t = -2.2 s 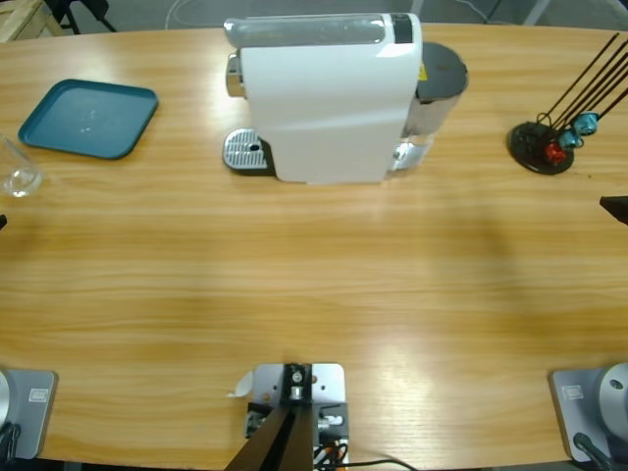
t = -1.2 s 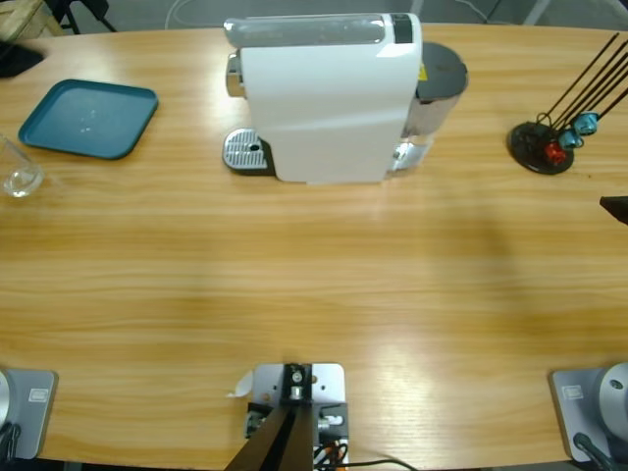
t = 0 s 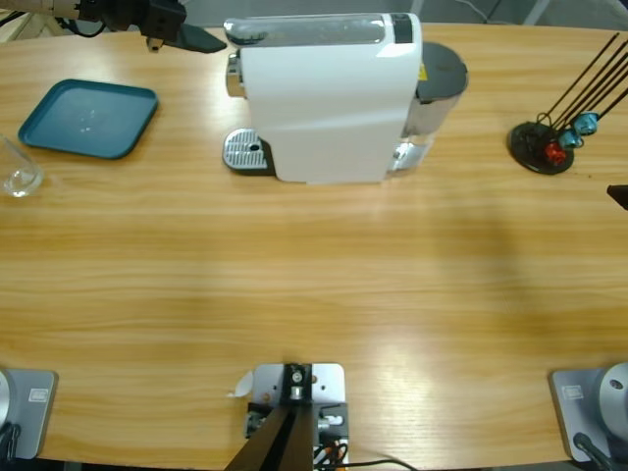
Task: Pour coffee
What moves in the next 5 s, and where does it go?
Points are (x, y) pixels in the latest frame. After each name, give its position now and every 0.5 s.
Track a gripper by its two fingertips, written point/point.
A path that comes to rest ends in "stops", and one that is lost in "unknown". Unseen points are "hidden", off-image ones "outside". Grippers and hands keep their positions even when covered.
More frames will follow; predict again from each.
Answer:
silver coffee machine lid: (304, 31) (306, 31) (335, 23) (371, 14) (378, 12) stops
blue coffee capsule: (585, 124) (585, 124) (585, 124) (585, 124) (585, 123) (586, 123) (584, 120) (588, 120) (602, 108) (595, 114) (585, 124)
left gripper: (227, 45)/(224, 42) (240, 25)/(238, 19) outside outside outside (130, 204)/(82, 137) (134, 210)/(85, 149) (142, 206)/(92, 148) (146, 208)/(96, 151) (152, 206)/(103, 152) (157, 205)/(107, 151)
right gripper: (606, 191)/(608, 186) (606, 191)/(608, 186) (613, 169)/(615, 163) (621, 140)/(624, 134) (594, 135)/(603, 126) (557, 136)/(575, 124) (561, 127)/(577, 115) (565, 127)/(580, 115) (582, 121)/(596, 108) (603, 108)/(615, 98) (588, 111)/(602, 102)

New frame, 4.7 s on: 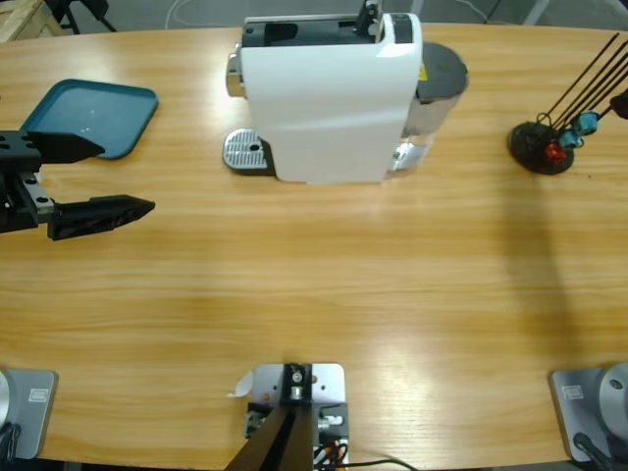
blue coffee capsule: (585, 124) (585, 124) (583, 122) (581, 120) (580, 120) (595, 108) hidden hidden (394, 81) (291, 41) (243, 8)
left gripper: (155, 204)/(105, 150) (159, 206)/(109, 152) (160, 209)/(110, 155) (160, 213)/(110, 160) (159, 217)/(110, 164) (157, 221)/(109, 169) (163, 219)/(114, 166) (169, 215)/(120, 162) (120, 253)/(80, 186) (93, 273)/(58, 199) (93, 276)/(57, 202)
right gripper: (609, 103)/(621, 93) (573, 116)/(590, 109) (562, 122)/(579, 114) (564, 123)/(579, 113) (566, 121)/(579, 112) (583, 113)/(594, 103) outside outside (389, 96)/(406, 63) (292, 57)/(301, 30) (251, 27)/(252, 5)

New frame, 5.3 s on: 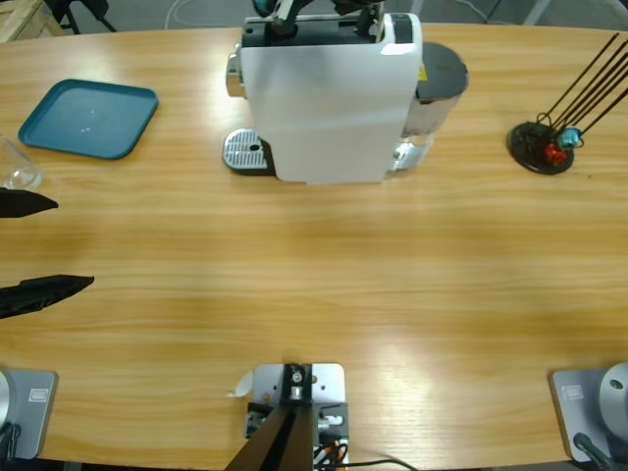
silver coffee machine lid: (378, 12) (378, 12) (378, 12) (378, 12) (378, 12) (378, 12) (378, 12) (375, 11) (366, 10) (343, 11) (307, 15)
blue coffee capsule: (264, 3) (262, 12) (277, 22) (272, 23) (270, 26) hidden hidden hidden hidden hidden hidden
left gripper: (94, 279)/(59, 205) (94, 281)/(58, 207) (92, 278)/(55, 206) (91, 274)/(53, 202) (90, 273)/(52, 202) (90, 270)/(52, 199) (91, 268)/(52, 198) (91, 268)/(52, 198) (92, 269)/(52, 199) (87, 265)/(46, 196) (74, 251)/(32, 187)
right gripper: (274, 24)/(272, 2) (273, 36)/(271, 9) (287, 43)/(285, 17) (283, 44)/(281, 18) (282, 44)/(279, 19) (270, 51)/(306, 6) (389, 21)/(428, 3) outside outside outside (251, 11)/(257, 1)

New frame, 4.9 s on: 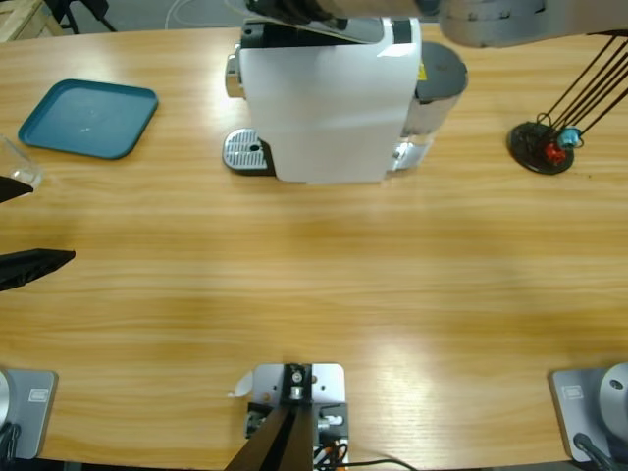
silver coffee machine lid: (308, 14) (303, 19) (303, 24) (304, 28) stops
left gripper: (76, 253)/(33, 188) (71, 247)/(29, 185) (67, 244)/(24, 182) (64, 241)/(20, 180) (61, 238)/(16, 178) outside outside outside (0, 186)/(14, 150) (0, 181)/(20, 153) (3, 173)/(26, 153)
right gripper: (251, 8)/(257, 0) (251, 19)/(255, 6) (254, 25)/(249, 4) (257, 30)/(243, 2) (273, 36)/(259, 0) (370, 60)/(416, 16) (478, 192)/(538, 121) (480, 205)/(539, 135) (455, 221)/(512, 153) (439, 228)/(495, 163) (438, 228)/(495, 163)

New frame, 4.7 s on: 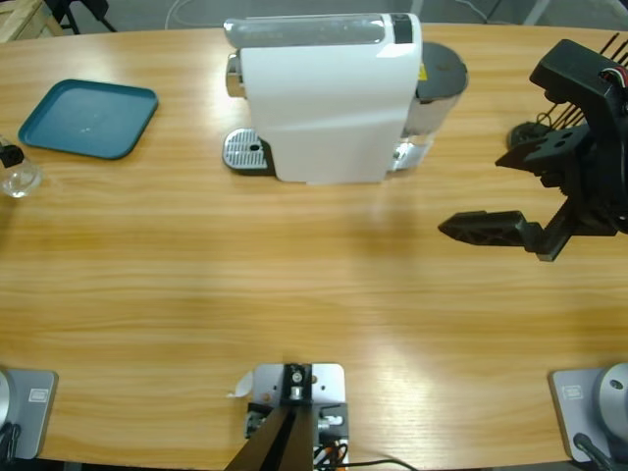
clear glass cup: (10, 166) (13, 162) (88, 132) (161, 112) (216, 123) (234, 128) stops
left gripper: (0, 177)/(24, 155) (6, 171)/(27, 151) (95, 144)/(90, 109) (178, 126)/(154, 78) (229, 138)/(214, 92) (249, 139)/(237, 92) (250, 140)/(229, 89) (212, 133)/(186, 81) (170, 167)/(137, 117) (156, 152)/(119, 105) (153, 151)/(115, 103)
right gripper: (438, 228)/(495, 163) (438, 228)/(495, 163) (486, 217)/(545, 147) (527, 210)/(589, 137) (541, 219)/(603, 146) (543, 221)/(604, 147) (545, 220)/(607, 146) (566, 184)/(626, 112) outside outside (391, 9)/(394, 4)

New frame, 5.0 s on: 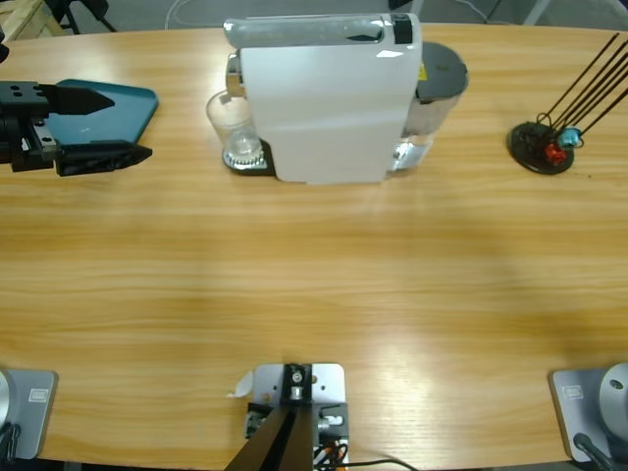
left gripper: (153, 151)/(115, 103) (153, 155)/(115, 107) (153, 158)/(116, 111) (153, 158)/(115, 111) (152, 158)/(115, 111) (152, 159)/(115, 113) (152, 161)/(115, 115) (152, 165)/(115, 118) (152, 166)/(115, 120) (149, 166)/(111, 119) (143, 166)/(105, 117)
right gripper: (391, 9)/(394, 4) (393, 12)/(397, 7) (395, 15)/(399, 11) (397, 18)/(401, 13) outside outside (375, 19)/(380, 14) (374, 12)/(379, 7) (374, 5)/(379, 1) (408, 51)/(420, 35) (464, 132)/(489, 94)

